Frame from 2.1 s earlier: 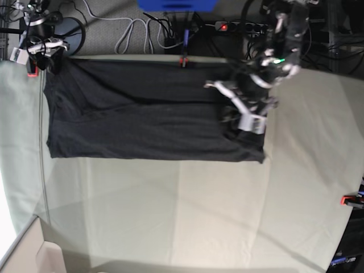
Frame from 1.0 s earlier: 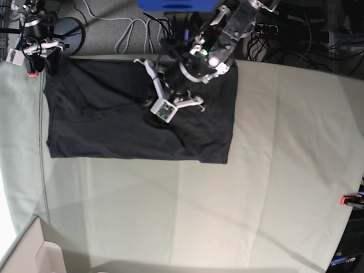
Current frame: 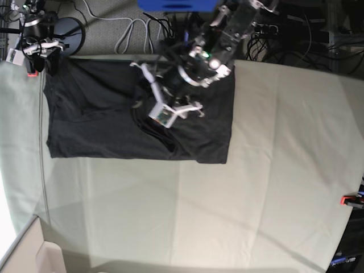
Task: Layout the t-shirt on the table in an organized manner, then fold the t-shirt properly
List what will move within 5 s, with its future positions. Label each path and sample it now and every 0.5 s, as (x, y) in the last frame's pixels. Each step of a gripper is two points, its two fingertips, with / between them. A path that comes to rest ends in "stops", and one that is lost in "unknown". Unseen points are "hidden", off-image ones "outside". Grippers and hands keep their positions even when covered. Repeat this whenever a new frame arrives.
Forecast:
robot's left gripper: (154, 115)/(138, 104) (163, 127)/(150, 121) (176, 145)/(163, 141) (170, 155)/(157, 151) (132, 163)/(120, 158) (179, 154)/(167, 151) (154, 153)/(143, 150) (165, 185)/(152, 182) (276, 138)/(264, 139) (286, 141)/(274, 143) (286, 140)/(274, 142)
robot's right gripper: (51, 70)/(40, 66) (51, 70)/(40, 66) (51, 70)/(40, 66) (51, 71)/(40, 66) (50, 70)/(39, 66) (50, 70)/(39, 66) (49, 70)/(39, 66) (48, 73)/(36, 70) (50, 120)/(38, 116) (61, 125)/(48, 122) (63, 126)/(48, 122)

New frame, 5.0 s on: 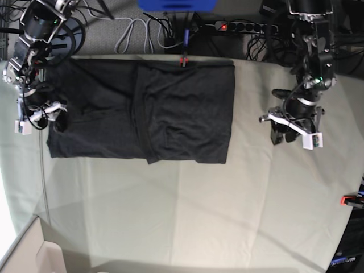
black t-shirt with colorful print: (139, 110) (140, 110) (141, 110) (148, 111) (165, 112) (183, 113) (188, 113) stops
robot's left gripper: (286, 140)/(274, 142) (284, 138)/(273, 140) (286, 140)/(274, 142) (292, 136)/(281, 138) (299, 131)/(288, 133) (319, 123)/(308, 126) (330, 116)/(319, 119) stops
robot's right gripper: (63, 126)/(48, 122) (65, 111)/(49, 109) (66, 112)/(62, 111) (63, 120)/(61, 120) (107, 125)/(105, 126) (181, 140)/(179, 141) (217, 134)/(216, 136) (224, 123)/(210, 139) (188, 131)/(170, 144) (222, 85)/(208, 103) (189, 106)/(171, 121)

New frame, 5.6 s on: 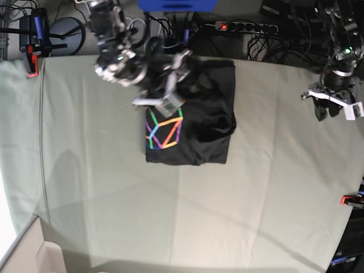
robot's left gripper: (330, 115)/(319, 118) (329, 114)/(319, 117) (287, 135)/(264, 137) (222, 149)/(193, 141) (213, 147)/(197, 143) (242, 171)/(240, 171) (258, 176)/(240, 174) (319, 142)/(298, 146) (339, 103)/(320, 109) (337, 107)/(319, 113) (337, 106)/(318, 112)
robot's right gripper: (195, 87)/(180, 102) (226, 57)/(216, 79) (170, 93)/(154, 110) (141, 93)/(123, 107) (137, 92)/(119, 105) (137, 93)/(119, 106) (137, 93)/(119, 106) (158, 133)/(141, 144) (173, 145)/(172, 145) (139, 128)/(139, 129) (147, 154)/(146, 154)

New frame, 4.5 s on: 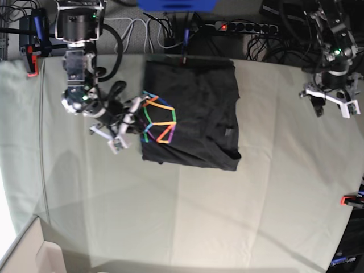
black t-shirt with colorful print: (191, 114) (191, 114) (191, 114) (191, 114) (191, 114) (190, 113) (189, 112) (189, 111) (192, 123) (195, 135) (158, 124)
robot's left gripper: (337, 107)/(319, 113) (337, 106)/(318, 112) (337, 96)/(318, 102) (335, 96)/(316, 102) (308, 103)/(290, 109) (251, 132)/(220, 136) (233, 124)/(204, 128) (201, 116)/(197, 116) (227, 138)/(224, 137) (204, 151)/(201, 147) (149, 132)/(148, 128)
robot's right gripper: (139, 128)/(139, 129) (147, 154)/(146, 154) (163, 149)/(163, 149) (124, 154)/(124, 154) (127, 153)/(120, 156) (115, 121)/(102, 128) (101, 122)/(87, 127) (97, 121)/(83, 127) (77, 123)/(63, 127) (75, 123)/(61, 126) (71, 123)/(57, 127)

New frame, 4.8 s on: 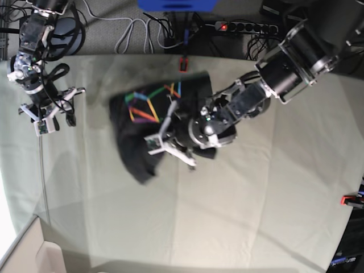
black t-shirt with colorful print: (161, 122) (154, 126) (152, 134) (152, 135) (151, 135) (151, 135) (151, 135) (151, 135) (150, 135) (148, 123) (146, 114)
robot's left gripper: (162, 139)/(161, 135) (152, 144)/(151, 140) (156, 176)/(154, 148) (196, 226)/(180, 200) (267, 148)/(241, 134) (242, 115)/(214, 102) (228, 108)/(201, 97) (202, 107)/(182, 98) (190, 101)/(188, 100) (192, 88)/(190, 87) (194, 84)/(192, 83)
robot's right gripper: (73, 123)/(59, 127) (71, 123)/(57, 126) (71, 123)/(57, 127) (72, 123)/(59, 127) (92, 130)/(78, 133) (108, 115)/(94, 118) (111, 105)/(92, 110) (112, 101)/(96, 105) (105, 99)/(104, 99) (99, 83)/(98, 83) (104, 71)/(102, 71)

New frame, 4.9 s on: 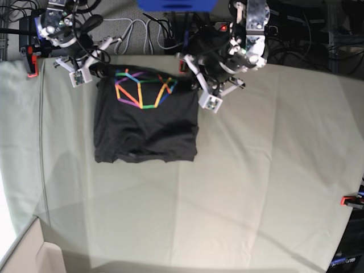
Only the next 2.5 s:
robot's left gripper: (194, 85)/(192, 84) (200, 83)/(193, 79) (215, 120)/(198, 112) (180, 139)/(168, 131) (189, 153)/(176, 148) (268, 89)/(267, 89)
robot's right gripper: (104, 72)/(102, 73) (105, 70)/(99, 72) (89, 77)/(76, 80) (73, 72)/(60, 75) (66, 67)/(54, 69) (60, 29)/(59, 29)

